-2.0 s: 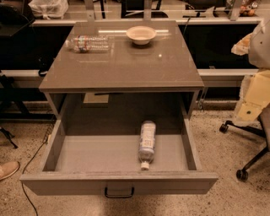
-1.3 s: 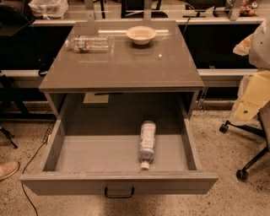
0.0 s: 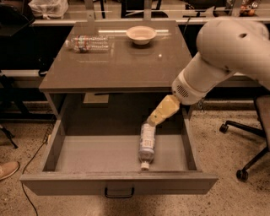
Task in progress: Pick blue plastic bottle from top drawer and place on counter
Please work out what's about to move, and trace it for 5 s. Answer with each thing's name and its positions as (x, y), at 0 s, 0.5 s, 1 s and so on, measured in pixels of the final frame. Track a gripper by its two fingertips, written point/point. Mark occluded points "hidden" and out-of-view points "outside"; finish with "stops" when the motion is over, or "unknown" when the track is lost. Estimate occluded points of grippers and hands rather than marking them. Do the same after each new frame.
blue-labelled plastic bottle: (147, 143) (147, 143) (147, 143) (147, 143) (147, 143) (147, 143) (147, 143) (147, 143) (151, 141) (158, 136) (167, 129)
yellow-fingered gripper: (150, 122)/(179, 91) (140, 123)/(175, 100) (132, 127)/(174, 111) (127, 131)/(173, 122) (124, 133)/(170, 130) (123, 135)/(166, 136) (124, 138)/(160, 140) (136, 142)/(157, 142) (141, 138)/(160, 137) (148, 132)/(166, 131) (156, 128)/(173, 125)

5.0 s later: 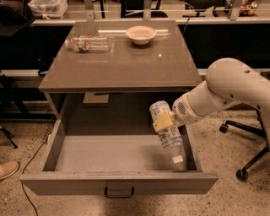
blue-labelled plastic bottle: (167, 129) (169, 125) (180, 110) (184, 86) (175, 76) (162, 62) (149, 48) (147, 50) (146, 52) (145, 53) (144, 56)
yellow-fingered gripper: (156, 128)/(173, 125) (158, 124)/(175, 121) (168, 110)/(184, 107) (171, 85)/(189, 84) (163, 74)/(184, 74) (151, 60)/(174, 60) (139, 46)/(163, 46) (136, 48)/(159, 49) (134, 50)/(156, 51) (132, 48)/(158, 52) (131, 43)/(171, 50)

